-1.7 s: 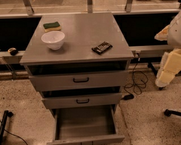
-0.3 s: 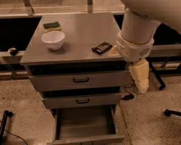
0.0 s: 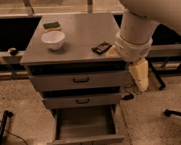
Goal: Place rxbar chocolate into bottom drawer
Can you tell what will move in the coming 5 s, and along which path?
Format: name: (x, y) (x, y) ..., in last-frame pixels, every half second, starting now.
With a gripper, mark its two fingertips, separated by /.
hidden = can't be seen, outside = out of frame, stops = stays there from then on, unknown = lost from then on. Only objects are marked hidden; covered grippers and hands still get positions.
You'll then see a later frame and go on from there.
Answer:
black rxbar chocolate bar: (102, 48) (102, 48) (102, 48) (102, 48) (102, 48) (102, 48) (102, 48) (102, 48) (102, 48) (104, 48) (109, 46)
white gripper with yellow fingers: (106, 54)/(143, 91) (104, 43)/(142, 73) (99, 38)/(134, 61) (93, 39)/(123, 55) (93, 43)/(115, 56) (94, 46)/(109, 55) (93, 45)/(108, 53) (94, 46)/(106, 52) (96, 46)/(105, 52) (98, 45)/(107, 51) (103, 41)/(112, 51)

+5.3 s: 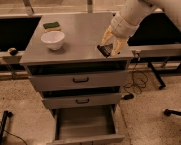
black rxbar chocolate bar: (108, 50) (101, 76) (99, 85) (103, 90) (102, 106) (101, 107) (100, 107) (95, 110) (95, 113) (94, 113) (91, 116)
white gripper with yellow fingers: (102, 44)/(112, 56) (96, 71)/(105, 81) (95, 80)/(102, 90) (98, 85)/(105, 96) (98, 100)/(102, 112) (97, 101)/(99, 112) (96, 101)/(97, 112) (92, 104)/(91, 114) (92, 108)/(92, 117) (91, 108)/(90, 118) (89, 111)/(88, 120)

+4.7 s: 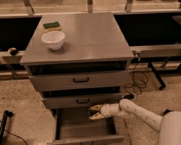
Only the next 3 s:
black rxbar chocolate bar: (92, 114) (91, 117) (91, 120) (92, 121) (94, 121) stops
white gripper with yellow fingers: (90, 109)/(89, 118) (88, 112)/(88, 121) (89, 115)/(89, 124) (90, 117)/(91, 125) (92, 117)/(92, 125) stops

